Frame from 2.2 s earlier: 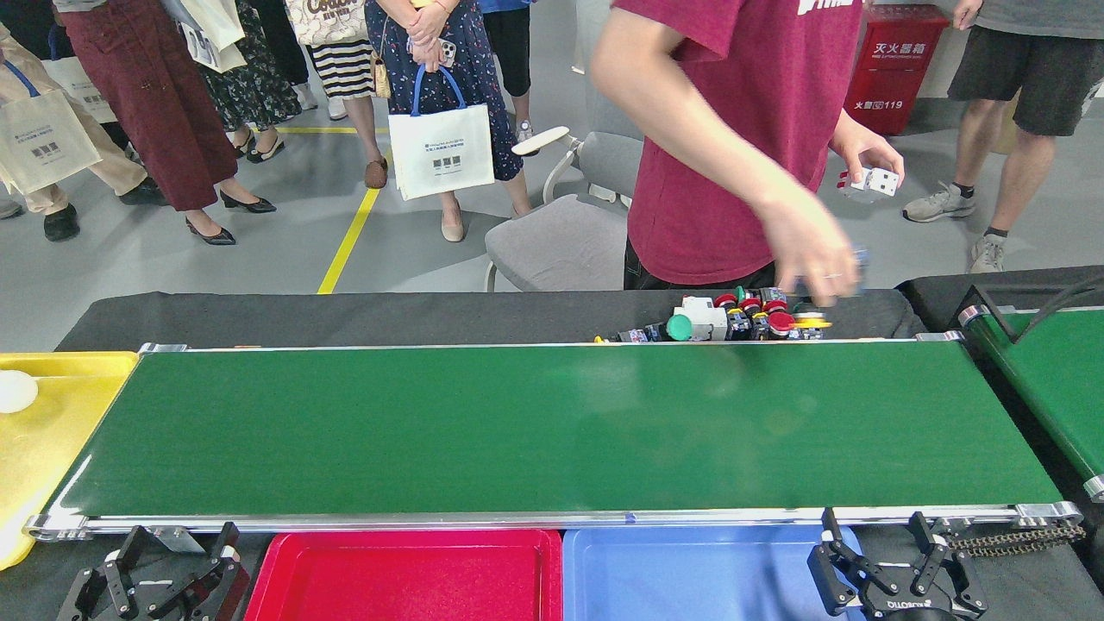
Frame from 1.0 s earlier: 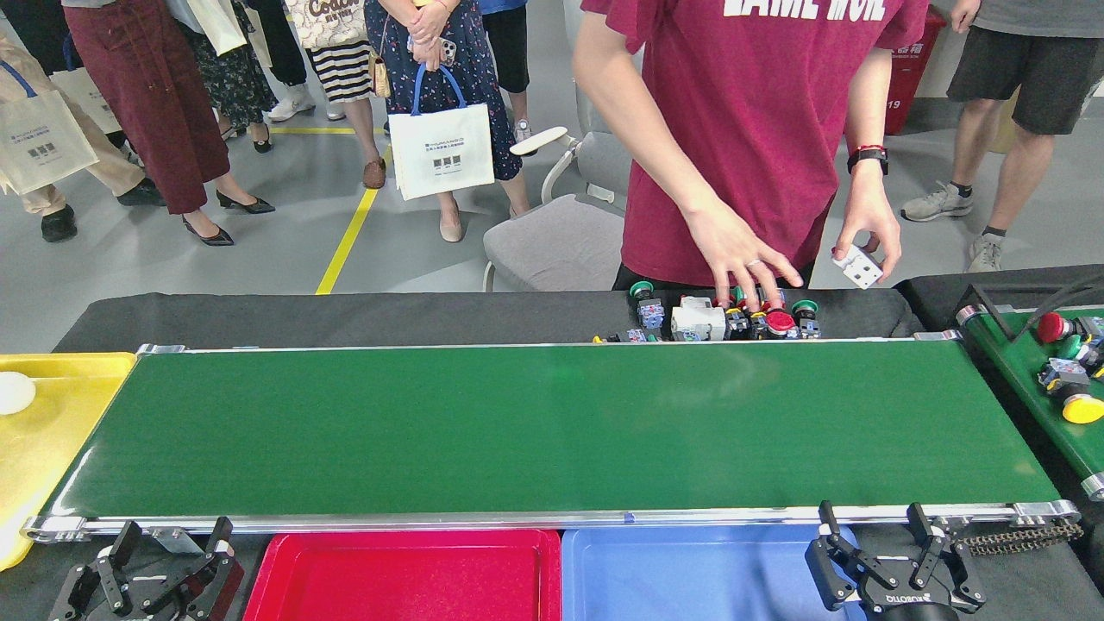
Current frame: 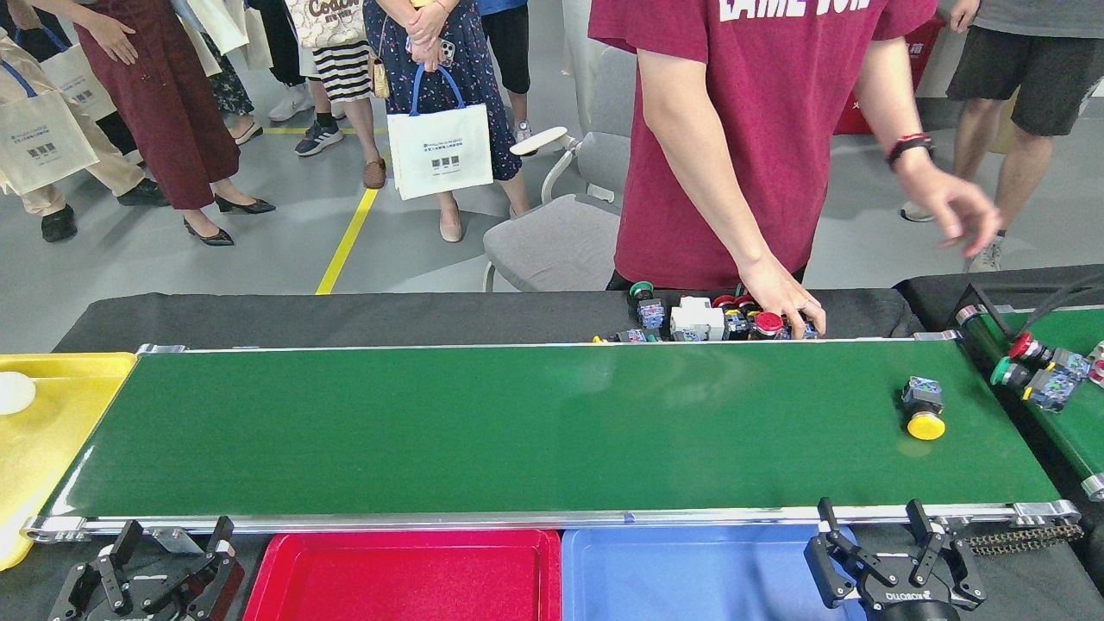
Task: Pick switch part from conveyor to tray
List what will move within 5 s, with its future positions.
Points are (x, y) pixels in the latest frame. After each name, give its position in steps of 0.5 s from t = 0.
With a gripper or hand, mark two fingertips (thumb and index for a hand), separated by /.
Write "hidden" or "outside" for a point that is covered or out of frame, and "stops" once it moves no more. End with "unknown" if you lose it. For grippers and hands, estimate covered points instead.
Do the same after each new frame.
yellow push-button switch: (923, 407) (889, 409) (852, 409) (821, 409) (785, 409) (749, 410) (715, 410) (680, 411) (642, 411) (604, 411) (563, 411)
green push-button switch: (1033, 381) (961, 433) (923, 435) (888, 435) (845, 430) (795, 418) (661, 463) hidden hidden hidden hidden
red push-button switch: (1051, 357) (1026, 372) (944, 405) (910, 405) (876, 407) (841, 406) (809, 407) (774, 409) (736, 409) (698, 408) (656, 407)
white circuit breaker: (1099, 362) (1080, 369) (1038, 373) (997, 402) (961, 405) (923, 405) (890, 405) (856, 407) (819, 407) (779, 406) (737, 405)
red push-button switch: (756, 316) (971, 279) hidden (1094, 388) (1068, 402) (993, 424) (942, 437) (906, 439) (867, 440) (826, 437) (783, 435)
red push-button switch: (773, 307) (966, 252) hidden hidden (1090, 385) (1016, 404) (963, 416) (928, 418) (890, 419) (851, 417) (810, 414)
green push-button switch: (799, 321) (973, 242) hidden hidden (1097, 357) (1040, 370) (979, 373) (933, 371) (898, 372) (860, 370) (819, 367)
green push-button switch: (750, 300) (983, 288) hidden hidden hidden hidden (1077, 380) (1010, 404) (946, 421) (906, 418) (862, 415)
green push-button switch: (647, 305) (647, 305) (647, 305) (649, 305) (650, 307) (650, 312) (649, 317) (649, 307) (938, 310) (1050, 332) (980, 361)
yellow push-button switch: (624, 340) (624, 340) (624, 340) (624, 340) (628, 340) (628, 339) (633, 336) (629, 326) (901, 335) (1079, 395) (1053, 409)
white circuit breaker: (699, 321) (699, 321) (699, 321) (699, 321) (700, 321) (698, 321) (697, 321) (702, 320) (721, 316) (728, 313) (795, 295)
red push-button switch: (731, 317) (731, 317) (731, 317) (731, 317) (735, 319) (732, 319) (732, 320) (737, 320) (752, 313) (757, 309) (759, 302)
human hand on the left: (799, 335)/(823, 331) (973, 210)/(1004, 259) outside (1052, 267)/(1051, 309) (633, 255)/(628, 274) (665, 305)/(642, 320) (668, 337)/(637, 342) (654, 326)/(627, 341) (959, 316)/(923, 345) (1026, 290)/(1009, 324) (957, 264)/(949, 307)
human hand on the right: (954, 238)/(976, 252) (770, 284)/(782, 303) (790, 238)/(799, 248) (1069, 215)/(1089, 222) outside outside (881, 301)/(907, 312) (711, 315)/(729, 333) (727, 296)/(748, 326) (729, 292)/(756, 319) (734, 295)/(758, 315)
robot's left gripper: (137, 525)/(223, 521) (139, 524)/(225, 521) (142, 516)/(227, 513) (146, 504)/(230, 502) (147, 503)/(231, 501) (147, 503)/(231, 501) (143, 503)/(227, 500) (146, 500)/(230, 497) (157, 492)/(241, 491) (428, 436)/(501, 469) (512, 423)/(578, 453)
robot's right gripper: (908, 504)/(827, 503) (906, 504)/(825, 503) (925, 493)/(845, 479) (937, 464)/(859, 449) (869, 437)/(841, 434) (835, 422)/(819, 421) (661, 454)/(647, 461) (500, 593)/outside (513, 567)/outside (701, 435)/(631, 454) (877, 477)/(794, 479)

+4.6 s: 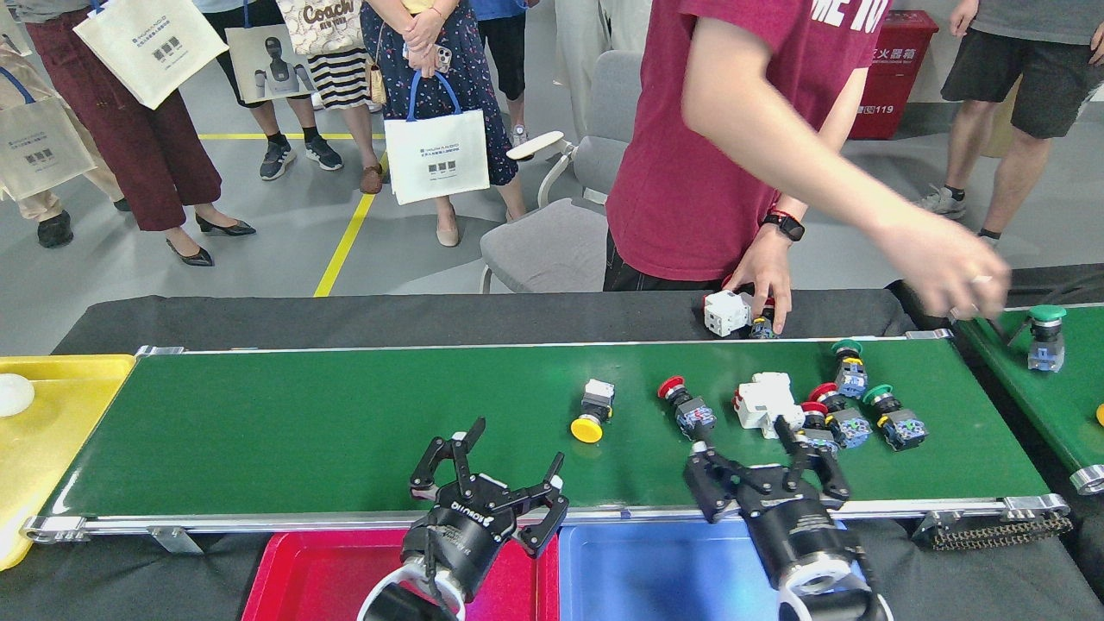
yellow push-button switch: (593, 411) (551, 412) (514, 411) (486, 449) (426, 599) (406, 589) stops
red push-button switch: (687, 407) (644, 407) (605, 408) (577, 409) (551, 411) (519, 410) (483, 410) (442, 411) (407, 411) (401, 409) (386, 523)
white circuit breaker: (768, 405) (725, 404) (686, 404) (658, 406) (632, 408) (603, 404) (570, 400) (528, 400) (493, 402) (460, 402) (432, 403)
red push-button switch: (814, 436) (771, 434) (731, 433) (701, 435) (674, 439) (652, 430) (629, 418) (597, 454) (526, 593) (519, 602) (514, 609)
red push-button switch: (840, 416) (798, 414) (758, 413) (728, 415) (702, 418) (672, 404) (636, 386) (588, 416) (500, 552) (489, 559) (488, 562)
green push-button switch: (849, 369) (808, 366) (769, 364) (743, 366) (721, 370) (693, 370) (660, 365) (620, 366) (586, 366) (555, 367) (530, 367)
green push-button switch: (894, 417) (850, 415) (810, 413) (782, 416) (757, 420) (727, 415) (691, 407) (649, 405) (614, 405) (581, 405) (555, 407)
green push-button switch: (1045, 338) (954, 369) (878, 394) (852, 396) (829, 403) (800, 405) (763, 404) (721, 404) (687, 402) (653, 403) (627, 405)
yellow push-button switch: (1101, 414) (1034, 407) (967, 400) (907, 395) (885, 401) (856, 405) (819, 404) (777, 402) (742, 402) (707, 402) (682, 403)
green push-button switch: hidden hidden (1055, 357) (1013, 364) (935, 372) (884, 375) (848, 374) (806, 371) (773, 371) (740, 371) (716, 374)
white circuit breaker: (728, 312) (821, 288) (938, 289) (1091, 361) (1077, 378) (1041, 395) (1000, 410) (959, 412) (925, 412) (890, 414) (866, 415)
red push-button switch: (761, 323) (759, 319) (767, 314) (800, 308) (790, 304) (914, 271) hidden hidden (1070, 354) (1038, 361) (973, 364)
red push-button switch: (757, 309) (760, 300) (770, 290) (800, 280) (851, 279) (1007, 272) hidden hidden hidden hidden hidden
human hand on the left: (1000, 279)/(994, 316) (941, 258)/(932, 304) (908, 241)/(902, 288) (897, 243)/(905, 267) (716, 259)/(716, 284) (909, 240)/(914, 283) (851, 255)/(855, 285) (645, 263)/(638, 279) (604, 209)/(592, 219) (631, 256)/(616, 269) (633, 272)/(617, 287)
human hand on the right: (728, 291)/(756, 317) (737, 296)/(759, 314) (751, 297)/(772, 309) (785, 288)/(808, 300) (835, 289)/(853, 303) (993, 264)/(1015, 280) (975, 231)/(993, 248) (1101, 233)/(1102, 242) outside (838, 240)/(845, 264) (834, 266)/(841, 281)
robot's left gripper: (483, 425)/(554, 459) (509, 415)/(575, 443) (503, 399)/(545, 413) (494, 412)/(496, 412) (390, 541)/(449, 591) (189, 552)/(270, 546) (305, 469)/(380, 481) (382, 411)/(450, 428) (389, 408)/(454, 423) (413, 408)/(416, 408) (380, 485)/(395, 494)
robot's right gripper: (766, 425)/(693, 431) (893, 483)/(810, 481) (896, 475)/(814, 476) (893, 478)/(811, 479) (740, 451)/(667, 461) (693, 426)/(628, 434) (646, 420)/(626, 424) (607, 445)/(590, 454) (550, 569)/outside (537, 541)/(480, 598) (722, 414)/(651, 423)

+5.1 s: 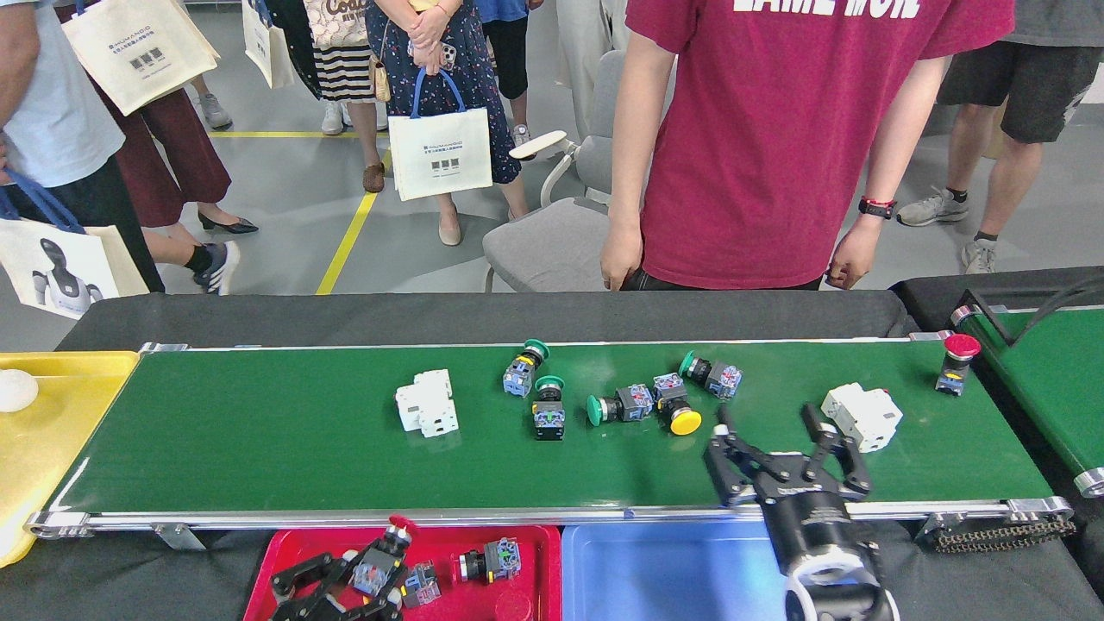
white circuit breaker: (426, 404) (388, 405) (354, 407) (323, 406) (290, 401) (256, 392) (273, 365) (424, 482) (611, 564) (641, 580) (653, 586)
green push-button switch: (524, 367) (489, 369) (455, 370) (425, 371) (394, 371) (364, 369) (335, 368) (295, 371) (263, 372) (234, 371) (201, 372)
green push-button switch: (549, 407) (511, 409) (475, 410) (443, 411) (408, 410) (378, 409) (345, 409) (303, 411) (271, 412) (240, 411) (206, 411)
green push-button switch: (621, 405) (583, 407) (548, 408) (515, 409) (482, 407) (451, 407) (417, 407) (377, 409) (343, 410) (311, 409) (276, 410)
yellow push-button switch: (676, 404) (639, 405) (603, 405) (570, 405) (536, 405) (506, 405) (474, 406) (434, 408) (400, 409) (368, 408) (333, 408)
green push-button switch: (711, 374) (675, 374) (640, 375) (609, 376) (577, 376) (547, 376) (516, 375) (479, 377) (447, 378) (416, 378) (382, 378)
white circuit breaker: (861, 416) (825, 417) (788, 417) (754, 417) (718, 416) (681, 416) (719, 434) (833, 535) (805, 567) (783, 583) (771, 590)
red push-button switch: (956, 364) (927, 366) (891, 366) (859, 367) (824, 367) (792, 367) (763, 367) (724, 368) (692, 369) (661, 370) (627, 371)
human hand on the left: (631, 274)/(616, 290) (612, 276)/(597, 291) (557, 277)/(547, 291) (566, 271)/(554, 287) (620, 248)/(606, 267) (632, 244)/(620, 261) (642, 250)/(628, 268) stops
human hand on the right: (833, 274)/(840, 286) (814, 264)/(820, 275) (771, 270)/(779, 281) (772, 277)/(782, 286) (824, 281)/(834, 288) (815, 281)/(827, 288) (841, 276)/(851, 286) (830, 279)/(842, 286) stops
robot's left gripper: (362, 533)/(414, 574) (198, 556)/(276, 560) (203, 503)/(286, 502) (273, 417)/(344, 419) (261, 414)/(330, 409) (252, 387)/(255, 386) (279, 356)/(283, 356) (432, 499)/(436, 503) (637, 552)/(668, 593) (511, 504)/(579, 549) (147, 548)/(232, 543)
robot's right gripper: (791, 410)/(715, 412) (895, 503)/(814, 497) (888, 504)/(809, 501) (831, 449)/(758, 446) (754, 416)/(691, 415) (686, 412)/(679, 413) (722, 432)/(712, 437) (857, 526)/(845, 534) (813, 558)/(761, 591) (873, 493)/(818, 521) (934, 450)/(866, 450)

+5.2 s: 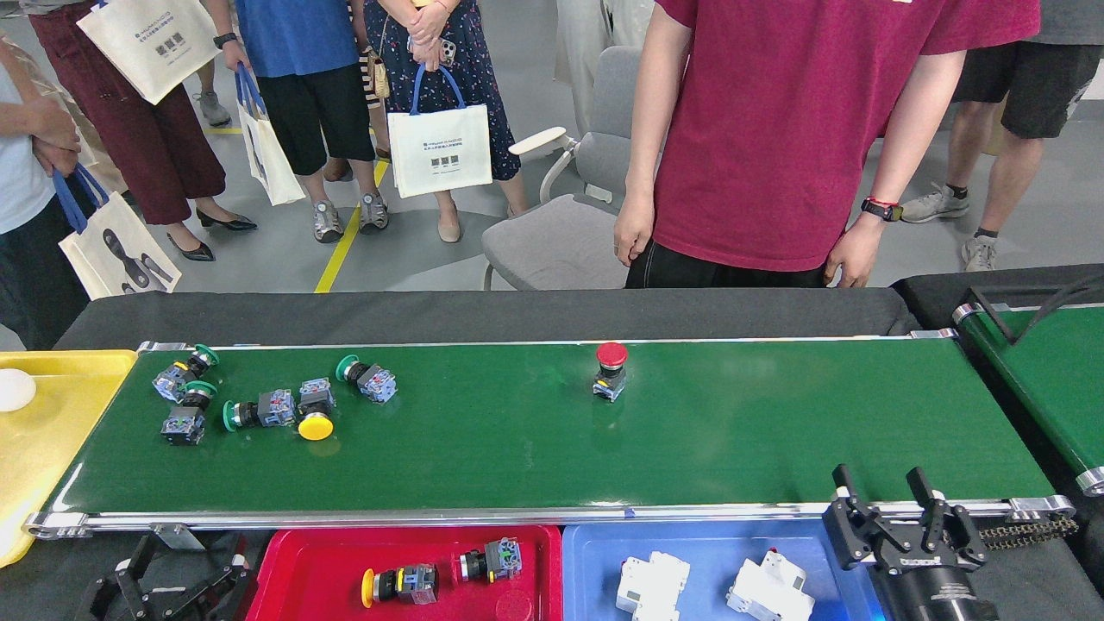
green push-button switch: (185, 373) (148, 374) (110, 379) (60, 392) (52, 391) stops
green push-button switch: (190, 412) (151, 416) (116, 416) (70, 427) (31, 448) (28, 449) (21, 451) (17, 453) (14, 456) stops
green push-button switch: (259, 411) (220, 414) (187, 414) (154, 415) (119, 415) (86, 420) (66, 428) (64, 430) (60, 433) stops
yellow push-button switch: (316, 409) (277, 411) (247, 409) (240, 410) (305, 494) (376, 593) (394, 611) stops
green push-button switch: (366, 378) (329, 381) (296, 381) (279, 384) (279, 389) (253, 390) (220, 390) (187, 391) (154, 393) (119, 395) (90, 392)
red push-button switch: (611, 371) (572, 373) (537, 373) (501, 373) (469, 375) (439, 377) (406, 378) (372, 379) (338, 381) (299, 381) (286, 386)
robot's left gripper: (151, 541)/(236, 537) (239, 432)/(310, 437) (213, 417)/(283, 416) (233, 399)/(238, 399) (309, 474)/(322, 481) (315, 541)/(373, 593) (150, 540)/(236, 541) (263, 419)/(337, 432) (302, 392)/(368, 400) (272, 377)/(333, 378) (296, 379)/(296, 379)
robot's right gripper: (909, 473)/(839, 471) (872, 500)/(800, 504) (846, 502)/(775, 509) (843, 502)/(770, 503) (847, 492)/(772, 491) (850, 490)/(772, 489) (853, 482)/(775, 481) stops

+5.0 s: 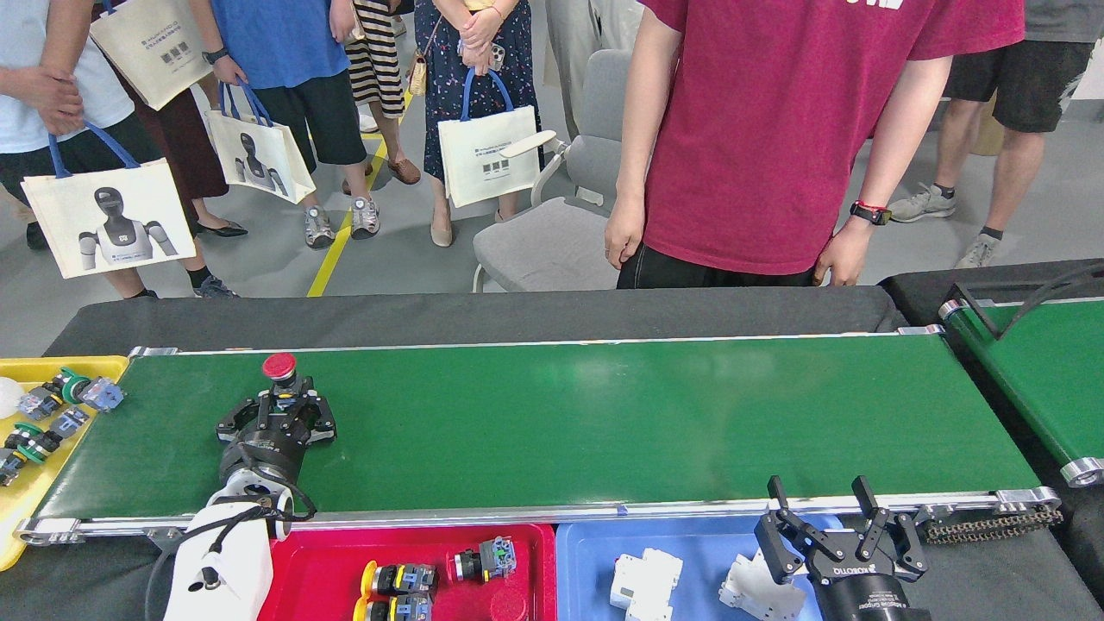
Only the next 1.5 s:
red push-button switch: (283, 383) (324, 485) (336, 593) (316, 586)
robot's left gripper: (295, 379)/(295, 379) (314, 484)/(369, 529) (249, 533)/(320, 561) (101, 574)/(191, 569)

